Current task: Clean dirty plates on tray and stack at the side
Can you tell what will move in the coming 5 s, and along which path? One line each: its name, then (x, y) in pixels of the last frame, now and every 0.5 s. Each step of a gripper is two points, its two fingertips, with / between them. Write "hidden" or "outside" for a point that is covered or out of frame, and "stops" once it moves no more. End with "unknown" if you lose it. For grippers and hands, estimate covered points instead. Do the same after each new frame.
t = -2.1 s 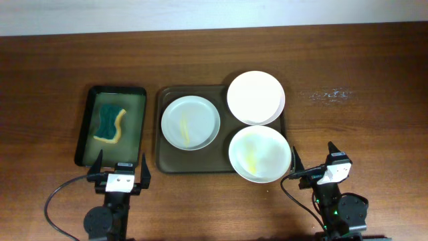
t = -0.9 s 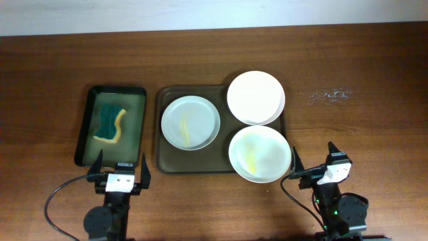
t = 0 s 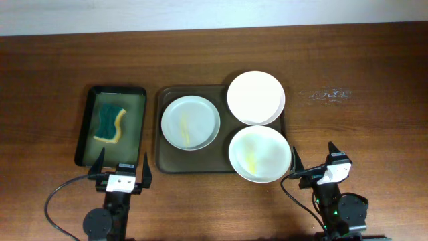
green and yellow sponge: (110, 124) (110, 124) hidden hidden hidden (110, 124) (110, 124) (109, 127) (108, 123) (125, 108) (178, 116)
robot's left gripper: (105, 150)/(143, 153) (109, 145)/(147, 151) (112, 113)/(149, 123) (113, 101)/(147, 106) (88, 104)/(122, 97) (90, 112)/(106, 108) (104, 118)/(117, 117) (94, 112)/(113, 112) (106, 133)/(119, 133) (124, 91)/(124, 91) (183, 119)/(183, 119)
robot's right gripper: (294, 147)/(328, 143) (295, 145)/(330, 139) (292, 128)/(328, 119) (264, 94)/(291, 92) (215, 112)/(228, 112) (215, 121)/(215, 121) (215, 122)/(215, 122) (216, 123)/(216, 123) (216, 123)/(216, 123) (216, 124)/(216, 124) (219, 126)/(219, 126)

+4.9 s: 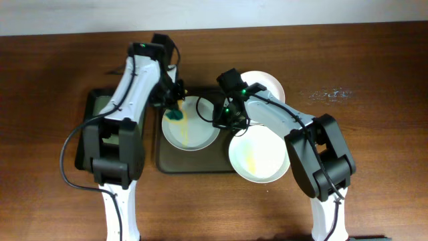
green and yellow sponge: (175, 109) (187, 136) (182, 127) (177, 121) (166, 107) (126, 84) (120, 84) (120, 84) (120, 84) (120, 84) (124, 84)
pale blue plate: (191, 123) (191, 125) (192, 126) (191, 126) (193, 124) (201, 127) (200, 107) (193, 99) (274, 87) (315, 112) (322, 120)
robot's left gripper: (176, 107)/(176, 107) (190, 136)/(190, 136) (181, 113)/(181, 113) (184, 108)/(184, 108) (187, 112)/(187, 112) (126, 77)/(126, 77) (118, 77)/(118, 77) (118, 77)/(118, 77) (118, 77)/(118, 77) (118, 77)/(118, 77) (122, 77)/(122, 77)
robot's right gripper: (219, 125)/(219, 125) (219, 126)/(219, 126) (220, 125)/(220, 125) (220, 126)/(220, 126) (220, 128)/(220, 128) (228, 124)/(228, 124) (216, 98)/(217, 98) (211, 96)/(211, 96) (287, 91)/(288, 91) (351, 129)/(352, 129) (348, 122)/(358, 129)

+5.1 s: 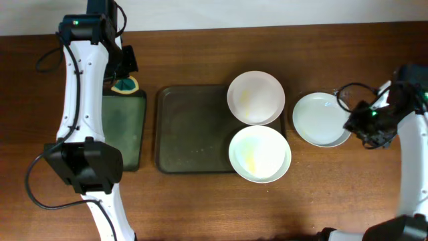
green and yellow sponge: (125, 84) (135, 80) (138, 78) (138, 78) (154, 88) (171, 97) (182, 112) (189, 148) (187, 140) (189, 133) (193, 134)
greenish white plate: (259, 154) (259, 154) (237, 146) (201, 134) (198, 138) (199, 139) (199, 140) (197, 141) (197, 135) (196, 133) (193, 138)
robot's left gripper: (125, 76)/(125, 76) (138, 71)/(138, 71) (138, 71)/(138, 71) (139, 70)/(139, 70) (153, 75)/(153, 75) (174, 88)/(174, 88) (182, 106)/(182, 106) (192, 148)/(192, 148) (188, 128)/(188, 128) (189, 124)/(189, 124) (205, 119)/(205, 119)
robot's right gripper: (343, 126)/(355, 134) (291, 149)/(303, 152) (288, 161)/(289, 161) (233, 137)/(233, 137) (228, 131)/(238, 132) (227, 139)/(227, 139) (226, 139)/(227, 139) (225, 140)/(225, 140) (224, 138)/(224, 138) (222, 140)/(222, 140) (222, 141)/(222, 141)

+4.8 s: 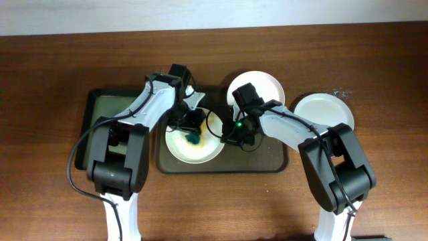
green and yellow sponge: (195, 134) (189, 134) (189, 136) (189, 138) (187, 139) (186, 140) (183, 126) (173, 106) (175, 103) stops
greenish white plate: (195, 135) (191, 143) (190, 142) (190, 141) (190, 138) (190, 134) (193, 128) (192, 135) (208, 142) (224, 126) (235, 110)
robot's left gripper: (199, 133)/(199, 133) (189, 131)/(189, 131) (183, 123)/(183, 123) (190, 143)/(190, 143) (177, 148)/(177, 148) (185, 152)/(185, 152) (187, 123)/(187, 123) (171, 96)/(171, 96) (179, 98)/(179, 98) stops
robot's right gripper: (222, 141)/(222, 141) (219, 143)/(219, 143) (218, 142)/(218, 142) (218, 144)/(218, 144) (218, 144)/(218, 144) (217, 144)/(217, 144) (218, 140)/(218, 140) (217, 142)/(219, 142) (234, 147)/(234, 147) (256, 117)/(256, 117) (261, 112)/(261, 112)

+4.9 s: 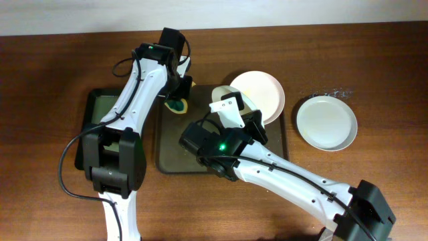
greenish white plate: (235, 110) (233, 113) (244, 116) (276, 119) (308, 121) (327, 123) stops
pinkish white plate: (256, 98) (256, 98) (256, 98) (256, 98) (256, 98) (256, 98) (256, 98) (245, 110) (237, 117) (231, 122) (227, 126)
robot's right gripper: (259, 112)/(259, 112) (257, 113)/(257, 112) (261, 123)/(261, 123) (357, 120)/(357, 120) (357, 145)/(359, 148) (351, 124)/(366, 136) (280, 114)/(291, 118) (261, 127)/(268, 129) (238, 143)/(247, 144) (252, 122)/(261, 123) (253, 131)/(253, 131)

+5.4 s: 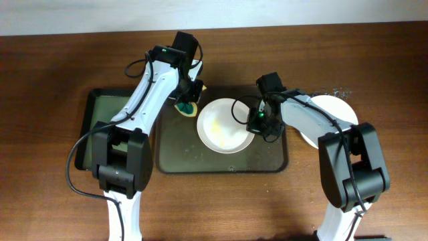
green and yellow sponge: (187, 105) (196, 118) (205, 132) (209, 120) (208, 116) (199, 123) (207, 134) (193, 117) (186, 105) (192, 104) (191, 103)
pinkish white plate: (226, 126) (222, 130) (218, 133) (218, 127) (217, 127) (213, 134) (213, 135) (222, 135) (240, 122) (261, 99) (275, 86)
robot's left gripper: (190, 99)/(190, 99) (204, 107)/(204, 107) (210, 127)/(210, 127) (220, 130)/(220, 130) (200, 119)/(200, 119) (208, 110)/(208, 110) (218, 144)/(218, 144) (179, 90)/(179, 90) (193, 101)/(193, 101) stops
robot's right gripper: (252, 131)/(253, 131) (251, 131)/(252, 131) (245, 136)/(245, 136) (245, 136)/(245, 136) (242, 139)/(242, 139) (241, 139)/(241, 139) (241, 142)/(241, 142) (241, 141)/(241, 141) (285, 120)/(285, 120) (292, 105)/(292, 105) (294, 101)/(295, 101)

